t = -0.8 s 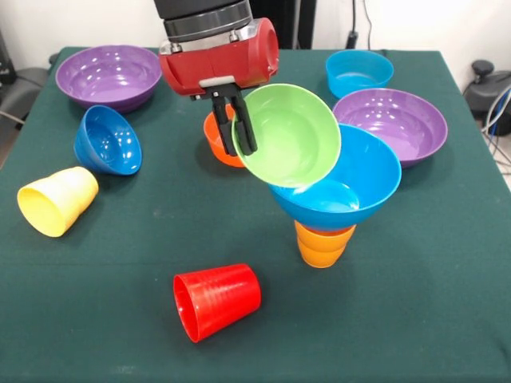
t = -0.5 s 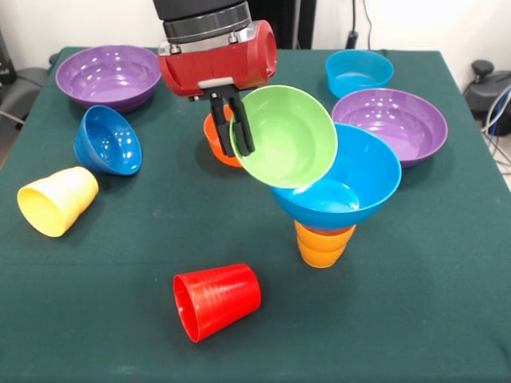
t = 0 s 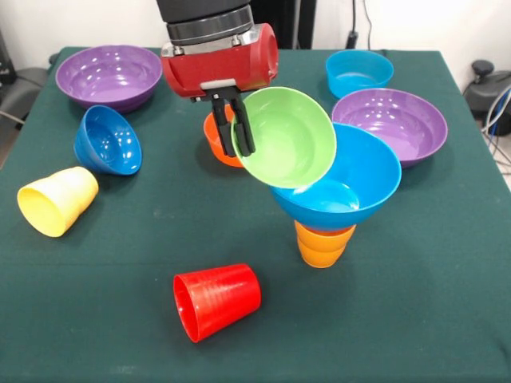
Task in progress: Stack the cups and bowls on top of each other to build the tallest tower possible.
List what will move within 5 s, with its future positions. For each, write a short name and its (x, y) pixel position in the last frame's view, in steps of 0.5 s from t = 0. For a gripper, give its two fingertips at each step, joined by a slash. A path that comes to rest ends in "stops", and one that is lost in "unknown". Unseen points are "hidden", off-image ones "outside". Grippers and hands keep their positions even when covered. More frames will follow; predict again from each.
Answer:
green bowl: (283, 138) (299, 136) (300, 139) (289, 141) (282, 142) (294, 139) (307, 134) (307, 128) (293, 126) (280, 126) (278, 126)
large blue bowl: (331, 177) (331, 177) (330, 177) (322, 174) (310, 169) (288, 177) (291, 187) (287, 187) (275, 189) (264, 190) (263, 190)
orange cup: (324, 232) (324, 232) (324, 232) (322, 230) (319, 226) (315, 217) (312, 211) (309, 208) (306, 208) stops
gripper: (241, 153)/(241, 153) (254, 151)/(254, 151) (263, 153)/(263, 153) (250, 153)/(250, 153) (242, 153)/(242, 153) (252, 152)/(252, 152) (267, 147)/(267, 147) (269, 140)/(269, 140) (258, 135)/(258, 135) (242, 134)/(242, 134) (238, 134)/(238, 134)

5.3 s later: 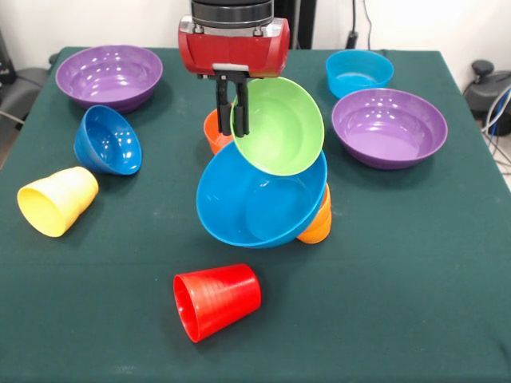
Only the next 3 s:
green bowl: (277, 126) (275, 126) (273, 126) (273, 126) (273, 126) (245, 158) (192, 218)
large blue bowl: (262, 190) (260, 190) (258, 190) (258, 190) (258, 190) (239, 203) (204, 226)
orange cup: (303, 206) (303, 206) (302, 206) (302, 206) (302, 206) (300, 212) (297, 223)
red cup: (216, 301) (216, 301) (216, 301) (216, 301) (216, 301) (224, 316) (241, 346)
gripper: (237, 134)/(237, 134) (236, 133)/(236, 133) (233, 133)/(233, 133) (233, 133)/(233, 133) (233, 133)/(233, 133) (249, 135)/(218, 132) (252, 135)/(215, 132)

